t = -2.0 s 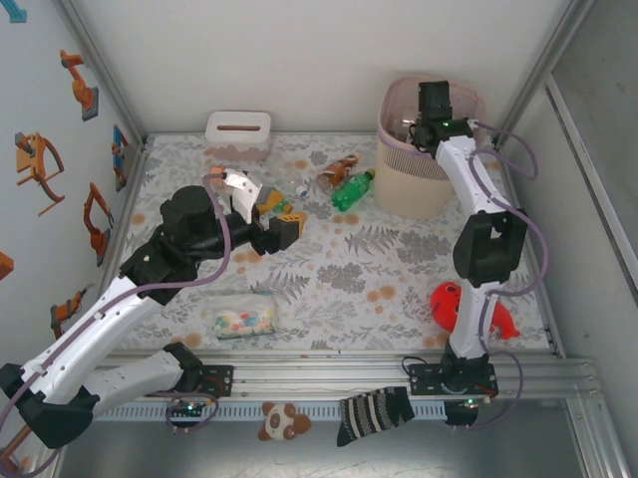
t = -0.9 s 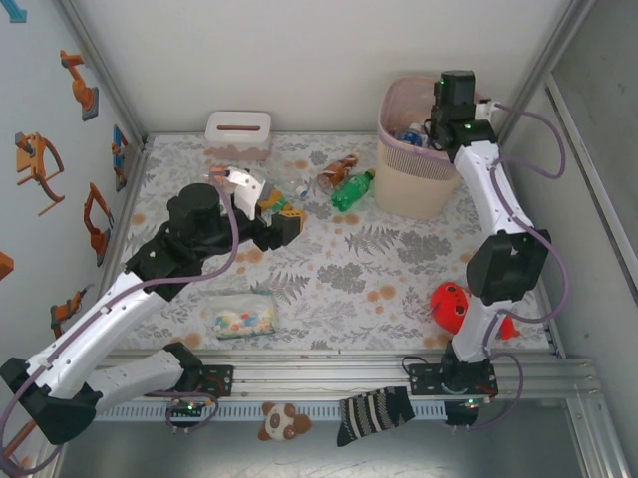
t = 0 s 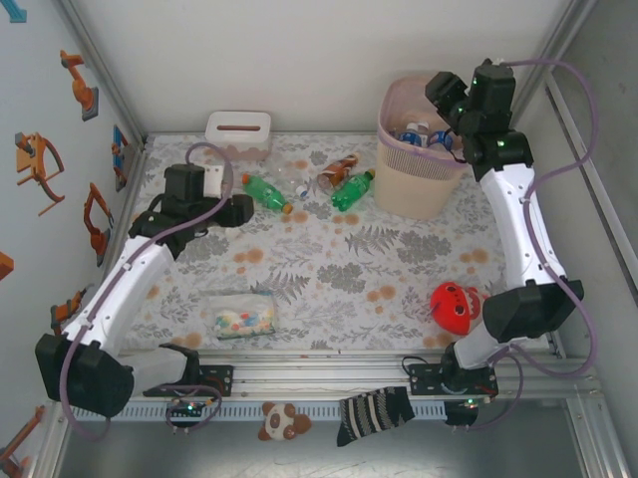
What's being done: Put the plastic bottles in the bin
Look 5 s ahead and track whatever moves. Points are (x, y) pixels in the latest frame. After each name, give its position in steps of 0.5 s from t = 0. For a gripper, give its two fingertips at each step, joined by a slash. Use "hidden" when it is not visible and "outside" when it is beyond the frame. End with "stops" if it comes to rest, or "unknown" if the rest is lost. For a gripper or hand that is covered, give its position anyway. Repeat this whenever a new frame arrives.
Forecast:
clear bottle with white and green label: (218, 217) (218, 217) (218, 217) (218, 220) (226, 205) (246, 178) (271, 182) (290, 191) (292, 194) (295, 191) (328, 162)
robot's left gripper: (224, 201)/(248, 202) (202, 212)/(228, 204) (207, 219)/(234, 205) (215, 224)/(234, 213) (221, 211)/(241, 204) (241, 184)/(259, 189) (263, 187)/(278, 203) (280, 196)/(295, 216) (284, 199)/(298, 219) (280, 195)/(298, 218) (266, 186)/(290, 215)
robot's right gripper: (434, 83)/(448, 99) (448, 106)/(464, 120) (457, 113)/(474, 127) (458, 118)/(475, 132) (452, 119)/(469, 131) (420, 122)/(435, 128) (363, 131)/(379, 133) (313, 161)/(333, 156) (294, 186)/(311, 181) (295, 183)/(308, 181) (324, 153)/(338, 152)

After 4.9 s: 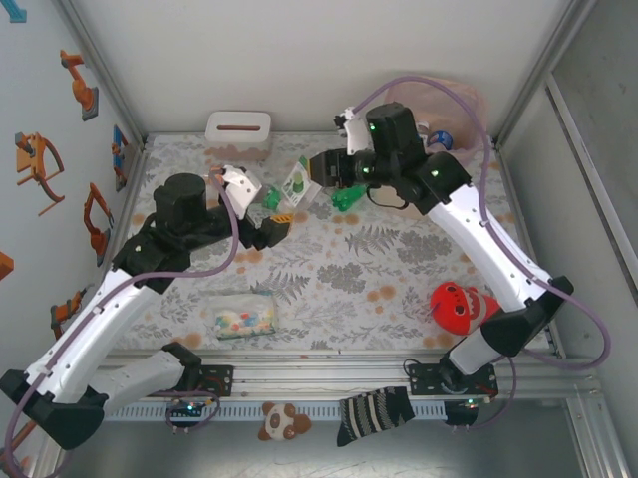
clear bottle with white and green label: (302, 183) (399, 105) (456, 97) (459, 116) (455, 126) (453, 130) (449, 130) stops
robot's left gripper: (268, 186)/(291, 216) (267, 190)/(290, 218) (262, 193)/(287, 218) (244, 194)/(276, 218) (242, 196)/(273, 219) (242, 196)/(273, 220) (239, 196)/(272, 219) (240, 197)/(273, 218) (242, 194)/(274, 211) (241, 194)/(273, 209) (239, 193)/(271, 207)
robot's right gripper: (309, 168)/(322, 166) (402, 96)/(420, 98) (453, 78)/(472, 81) (454, 99)/(472, 100) (450, 124)/(466, 124) (446, 125)/(462, 125) (444, 126)/(462, 126) (434, 123)/(458, 125) (449, 101)/(468, 103) (444, 114)/(448, 114) (446, 117)/(449, 117)

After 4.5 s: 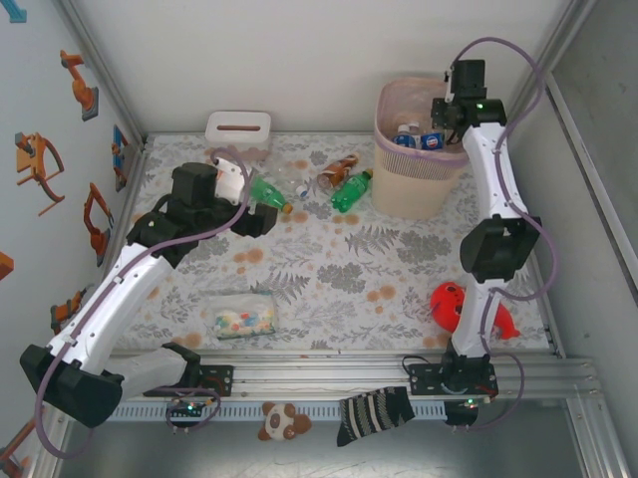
clear bottle with orange label and cap: hidden hidden hidden (219, 177) (219, 177) (219, 177) (220, 179) (216, 183) (204, 166) (223, 143) (246, 132)
robot's left gripper: (241, 194)/(273, 209) (239, 193)/(271, 207) (230, 194)/(260, 199) (201, 187)/(228, 174) (195, 183)/(212, 160) (202, 184)/(212, 159) (209, 191)/(216, 170) (209, 191)/(214, 175) (191, 167)/(199, 151) (215, 134)/(222, 127) (251, 117)/(253, 123)
robot's right gripper: (444, 114)/(448, 114) (446, 117)/(449, 117) (448, 111)/(454, 112) (472, 96)/(479, 98) (482, 115)/(489, 117) (483, 123)/(491, 125) (486, 129)/(493, 131) (489, 132)/(495, 134) (469, 134)/(474, 135) (416, 141)/(422, 139) (357, 165)/(364, 155)

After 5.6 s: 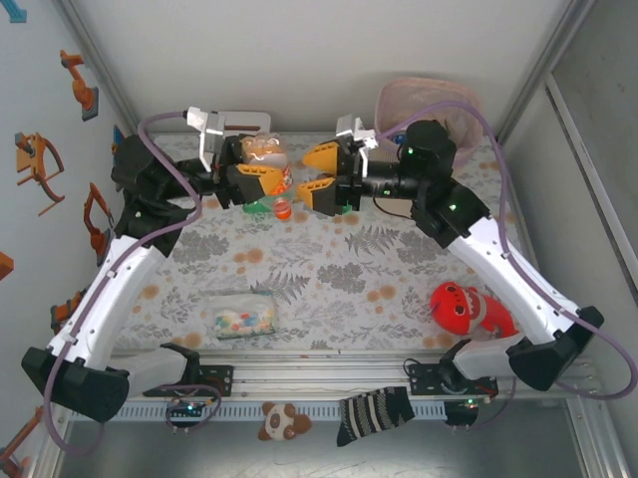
clear bottle with orange label and cap: (271, 170) (276, 184) (277, 182) (295, 171) (371, 116) (381, 116) (390, 117) (400, 117) (398, 121) (396, 125) (395, 128)
robot's left gripper: (282, 155)/(281, 176) (291, 173)/(289, 194) (292, 171)/(290, 197) (278, 162)/(282, 195) (272, 164)/(279, 197) (267, 171)/(275, 204) (262, 177)/(271, 210) stops
robot's right gripper: (298, 190)/(302, 164) (273, 213)/(273, 187) (272, 208)/(273, 189) (288, 190)/(293, 173) (357, 124)/(369, 116) (404, 78)/(419, 79) (401, 94)/(414, 98) (386, 112)/(402, 121) (400, 95)/(417, 103) (400, 87)/(407, 90) (394, 111)/(400, 114)

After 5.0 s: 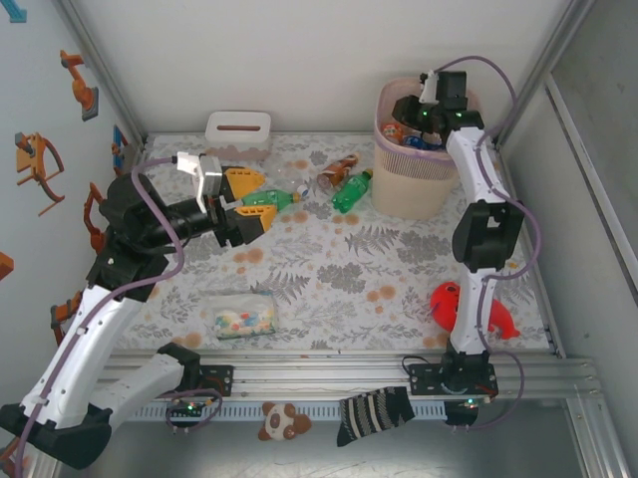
green bottle with yellow cap: (268, 202) (268, 202) (268, 202) (268, 202) (268, 202) (270, 205) (273, 210) (278, 208) (284, 199) (302, 175) (314, 163)
robot's left gripper: (264, 180)/(275, 209) (265, 180)/(282, 199) (253, 174)/(273, 188) (256, 179)/(276, 191) (257, 179)/(277, 191) (256, 201)/(275, 211) (261, 216)/(277, 224) (265, 222)/(278, 229) (271, 215)/(284, 222) (296, 191)/(305, 201) (315, 178)/(320, 194)
robot's right gripper: (394, 111)/(400, 114) (406, 90)/(414, 94) (423, 104)/(432, 107) (432, 124)/(441, 127) (433, 132)/(443, 135) (434, 133)/(443, 136) (433, 137)/(442, 141) (433, 137)/(442, 141) (428, 136)/(437, 139) (403, 128)/(411, 129) (357, 133)/(367, 127)

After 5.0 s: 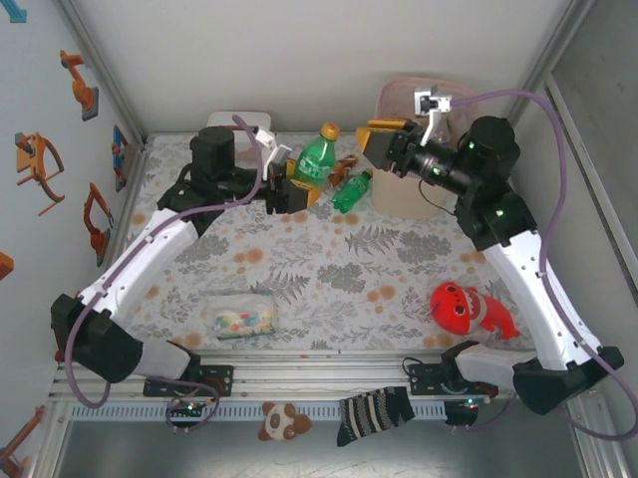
green bottle with yellow cap: (314, 163) (319, 168) (319, 171) (322, 170) (357, 152) (392, 142) (424, 135) (443, 137) (439, 141) stops
robot's left gripper: (316, 178)/(320, 194) (326, 181)/(327, 200) (326, 182)/(327, 202) (325, 181)/(328, 201) (310, 173)/(317, 201) (304, 179)/(312, 207) (300, 181)/(309, 209) stops
robot's right gripper: (356, 133)/(366, 127) (318, 136)/(326, 125) (316, 139)/(327, 129) (318, 138)/(326, 130) (346, 122)/(357, 117) (422, 76)/(435, 75) (441, 82)/(454, 82) (437, 118)/(448, 118) (433, 124)/(444, 124) (424, 133)/(443, 133) (435, 111)/(455, 112)

